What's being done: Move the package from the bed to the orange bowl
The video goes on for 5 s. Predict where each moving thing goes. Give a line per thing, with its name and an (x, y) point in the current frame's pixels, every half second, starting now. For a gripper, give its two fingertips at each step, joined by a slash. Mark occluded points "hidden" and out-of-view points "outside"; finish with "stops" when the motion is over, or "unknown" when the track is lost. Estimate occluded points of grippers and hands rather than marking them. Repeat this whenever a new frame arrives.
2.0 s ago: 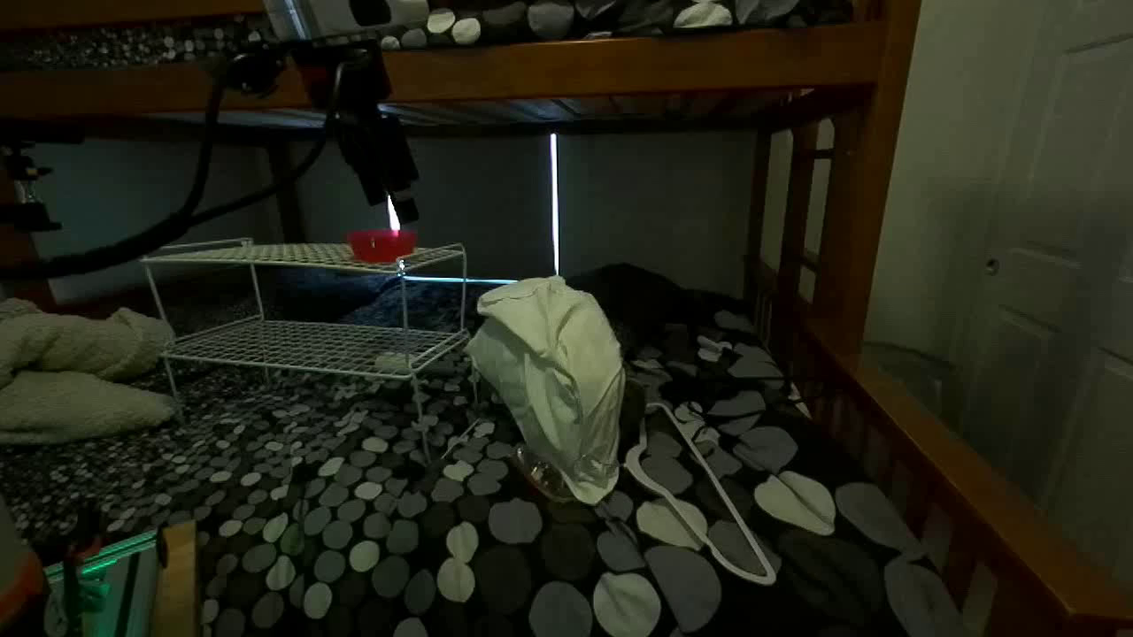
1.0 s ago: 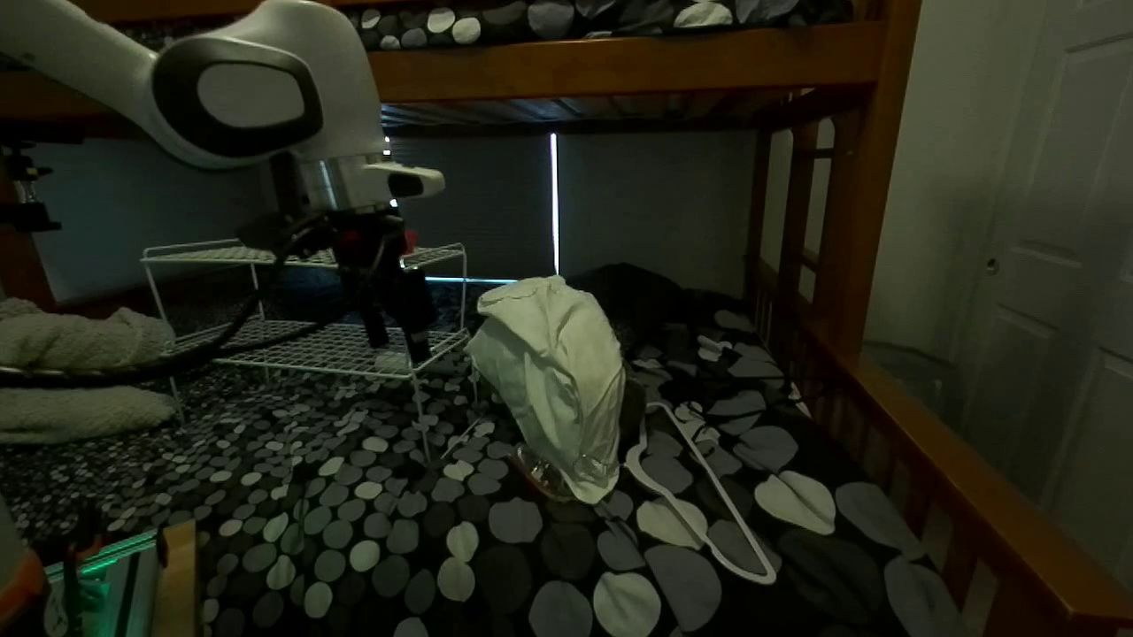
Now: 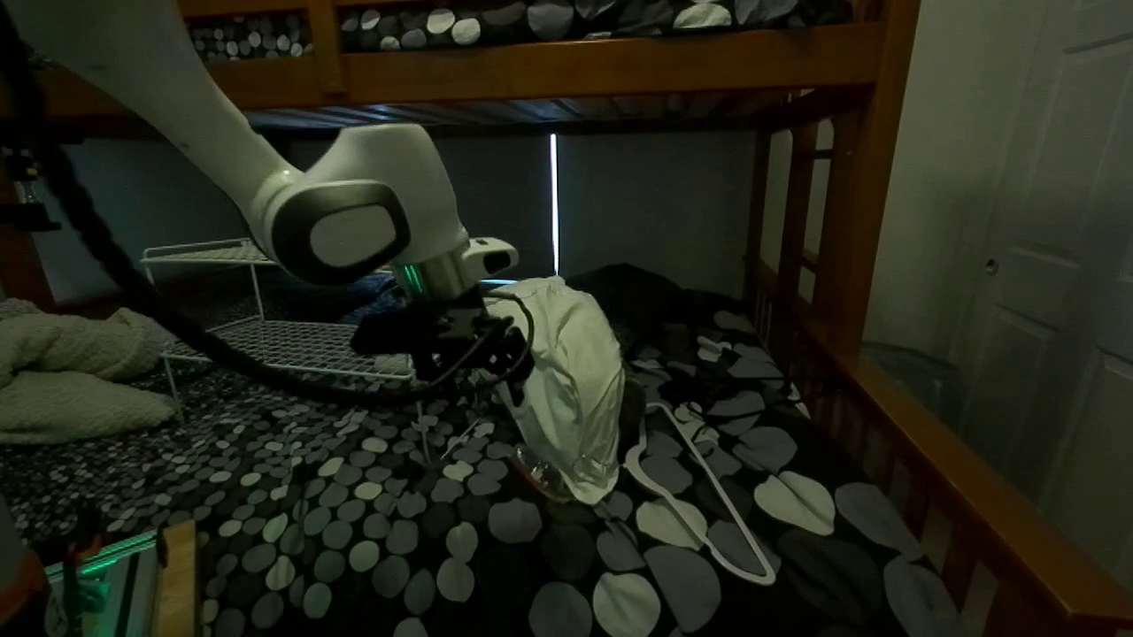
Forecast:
gripper: (515, 398)/(457, 399) (502, 478)/(441, 474) (529, 520)/(462, 525) (568, 482)/(508, 495) (574, 519)/(524, 524) (586, 511)/(551, 514) (570, 493)/(547, 495) (558, 497)/(555, 498) (503, 465)/(500, 466) (539, 444)/(536, 445) (564, 367)/(562, 368)

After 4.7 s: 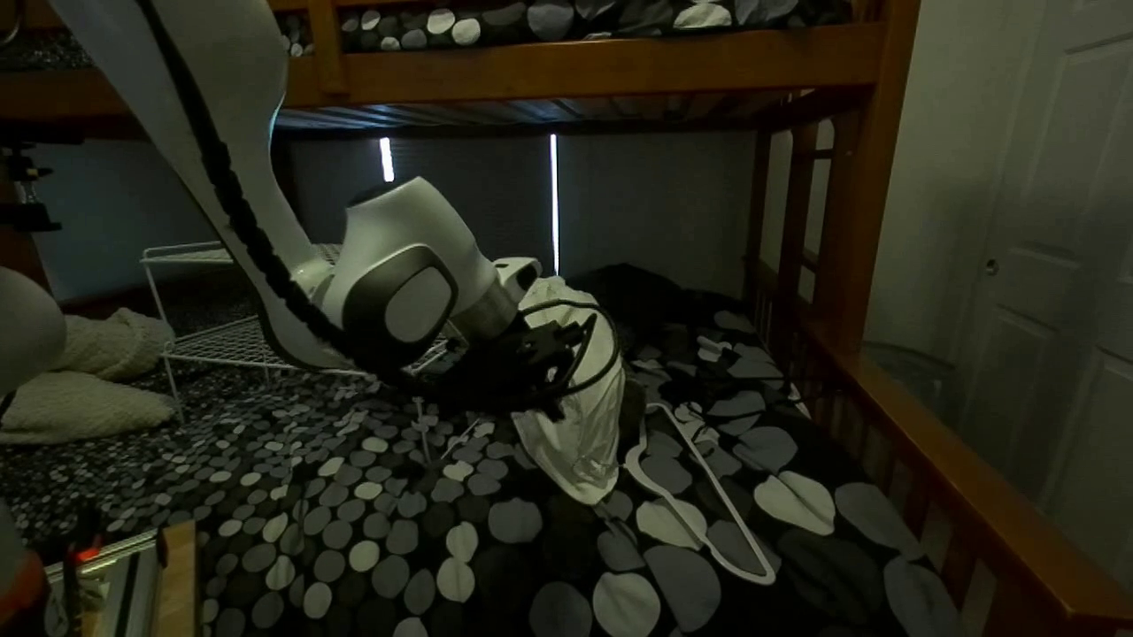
clear plastic package: hidden hidden hidden hidden hidden (498, 181) (451, 219) (443, 155) (416, 165) (388, 180) (372, 198)
gripper: (557, 415)/(554, 417) (564, 367)/(562, 368) (509, 340)/(507, 341) (507, 277)/(505, 279) (523, 198)/(521, 200) (514, 178)/(513, 180) (475, 221)/(473, 223) (475, 151)/(473, 153) (447, 170)/(445, 172) (406, 184)/(403, 185) (380, 202)/(378, 203)

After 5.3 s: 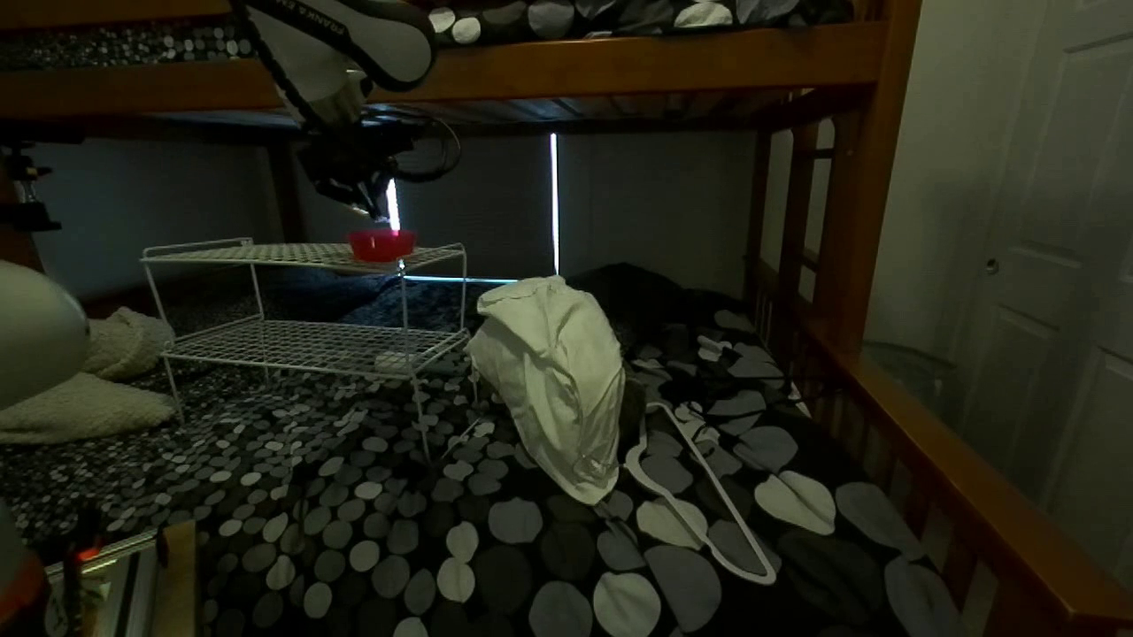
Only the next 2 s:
gripper: (377, 212)/(374, 213) (385, 230)/(383, 231) (400, 236)/(397, 237) (408, 231)/(387, 239) (448, 166)/(405, 190)

